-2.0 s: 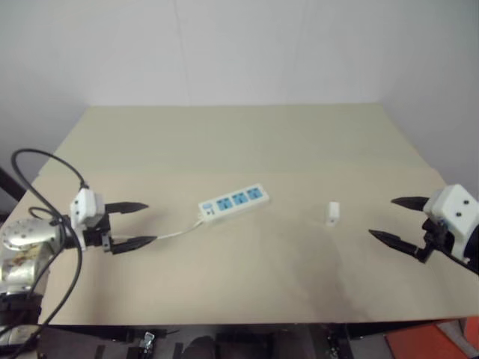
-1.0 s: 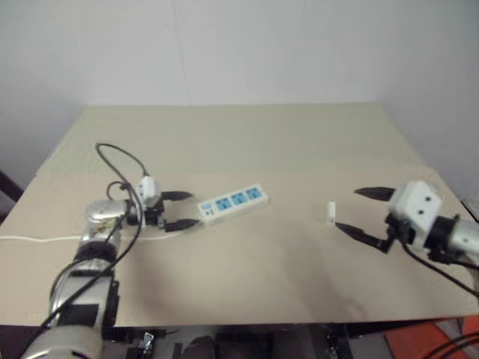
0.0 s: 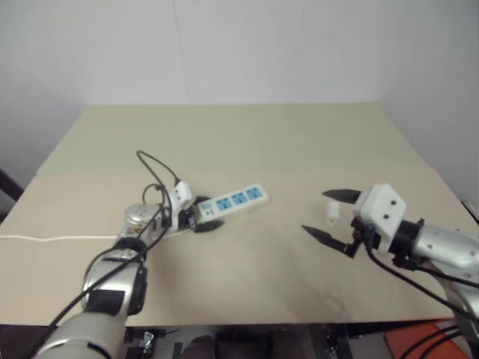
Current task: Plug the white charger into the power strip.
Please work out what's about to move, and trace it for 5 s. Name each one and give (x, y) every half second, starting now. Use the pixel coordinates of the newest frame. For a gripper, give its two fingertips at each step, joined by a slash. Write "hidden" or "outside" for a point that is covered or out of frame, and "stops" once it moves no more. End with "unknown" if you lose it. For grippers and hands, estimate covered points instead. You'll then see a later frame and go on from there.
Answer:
white power strip with blue sockets: (234, 203) (240, 213) (248, 225) (254, 234) (256, 237) (255, 238) (253, 237) stops
white charger: (333, 214) (333, 214) (332, 213) (330, 213) (328, 212) (324, 208) (315, 199) (306, 190) (296, 174) (264, 175) (248, 200)
left gripper: (213, 198)/(224, 222) (219, 205)/(228, 230) (225, 213)/(231, 240) (231, 220)/(234, 249) (231, 222)/(235, 252) (231, 222)/(234, 253) stops
right gripper: (322, 193)/(301, 225) (320, 198)/(313, 227) (317, 204)/(328, 230) (317, 216)/(344, 229) (312, 216)/(342, 225) (307, 210)/(334, 219) (300, 198)/(317, 208) (294, 186)/(301, 197) (287, 165)/(286, 179) (257, 162)/(256, 174) (240, 188)/(239, 200)

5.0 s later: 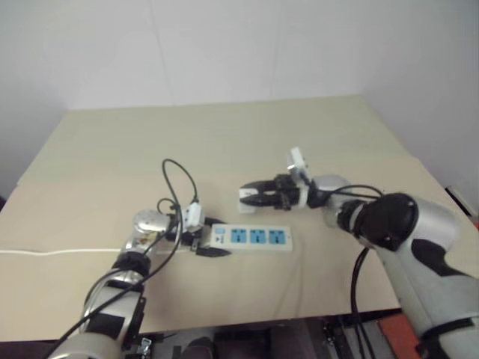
white charger: (248, 200) (241, 215) (239, 216) (239, 218) (239, 218) (239, 219) (239, 219) (240, 220) (242, 220) (241, 221) (238, 223)
right gripper: (240, 188)/(239, 200) (234, 203)/(232, 215) (231, 203)/(230, 216) (233, 206)/(231, 218) (231, 206)/(230, 218) (231, 207)/(231, 219) (232, 207)/(231, 219) (233, 207)/(232, 219) (235, 208)/(233, 220) (234, 210)/(233, 221) (231, 212)/(229, 224)

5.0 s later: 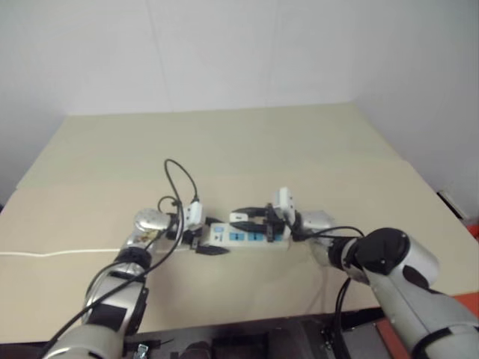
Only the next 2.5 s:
left gripper: (226, 223)/(230, 251) (225, 224)/(229, 251) (225, 224)/(229, 251) (228, 223)/(231, 251) (215, 218)/(217, 249) (200, 211)/(198, 245)
right gripper: (231, 212)/(229, 224) (230, 212)/(228, 223) (230, 212)/(228, 224) (239, 211)/(235, 237) (261, 205)/(259, 233) (287, 197)/(287, 229)

